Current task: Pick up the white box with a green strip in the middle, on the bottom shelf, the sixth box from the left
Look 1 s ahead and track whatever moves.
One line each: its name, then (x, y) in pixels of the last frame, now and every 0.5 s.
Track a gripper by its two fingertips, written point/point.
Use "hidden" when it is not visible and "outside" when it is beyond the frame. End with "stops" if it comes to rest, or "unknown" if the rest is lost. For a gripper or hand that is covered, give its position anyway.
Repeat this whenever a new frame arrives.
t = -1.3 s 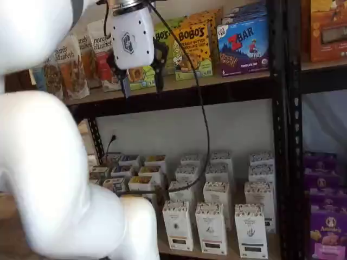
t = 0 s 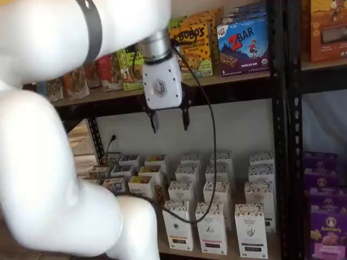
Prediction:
gripper: (157, 127)/(185, 124) (171, 157)/(197, 157) (182, 181)/(207, 181)

